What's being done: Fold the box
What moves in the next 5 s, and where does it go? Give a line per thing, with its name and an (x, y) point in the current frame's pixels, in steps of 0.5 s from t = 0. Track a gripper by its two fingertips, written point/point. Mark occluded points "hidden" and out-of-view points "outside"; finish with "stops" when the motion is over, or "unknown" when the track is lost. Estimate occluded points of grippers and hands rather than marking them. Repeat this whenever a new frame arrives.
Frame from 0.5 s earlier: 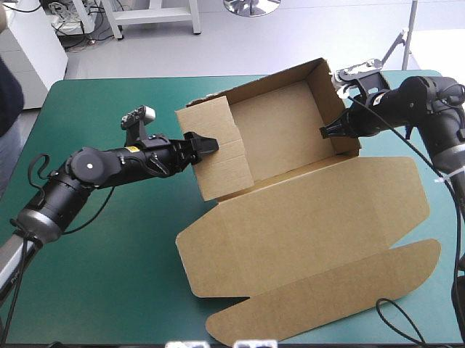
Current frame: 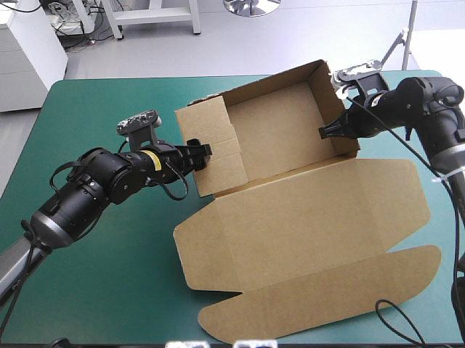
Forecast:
brown cardboard box: (295, 202) (287, 204) (279, 207) (279, 208) (277, 211) (271, 216) (259, 225) (255, 227) stops
left gripper: (198, 141)/(205, 164) (199, 142)/(207, 164) (201, 142)/(209, 165) (186, 154)/(198, 164) (175, 160)/(188, 162) (174, 160)/(186, 161) (179, 167)/(188, 167) (178, 175)/(187, 176) (176, 176)/(192, 176) (165, 182)/(190, 186) (142, 193)/(161, 210)
right gripper: (331, 131)/(338, 128) (323, 134)/(330, 131) (314, 137)/(322, 134) (313, 137)/(320, 134) (315, 140)/(323, 138) (315, 148)/(323, 146) (307, 164)/(315, 163) (302, 168)/(310, 167) (296, 166)/(313, 163) (287, 162)/(316, 157) (290, 158)/(312, 154)

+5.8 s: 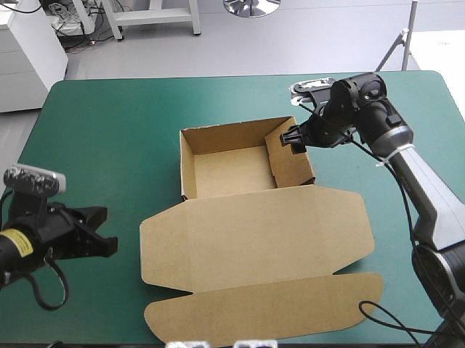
brown cardboard box: (254, 228) (254, 228) (255, 227) (305, 212) (358, 197) (395, 186) stops
left gripper: (105, 211)/(115, 249) (108, 259)/(117, 305) (106, 271)/(115, 323) (107, 271)/(116, 324) (108, 271)/(116, 323) (108, 271)/(117, 323) (108, 271)/(117, 323) (108, 271)/(117, 323) (112, 273)/(119, 324) stops
right gripper: (295, 152)/(305, 150) (290, 172)/(314, 165) (301, 173)/(310, 170) (355, 167)/(364, 166) (410, 161)/(420, 161) (451, 148)/(461, 149) (440, 135)/(446, 133) (369, 180)/(384, 155) (372, 270)/(392, 221) (363, 315)/(384, 263) (363, 314)/(385, 262)

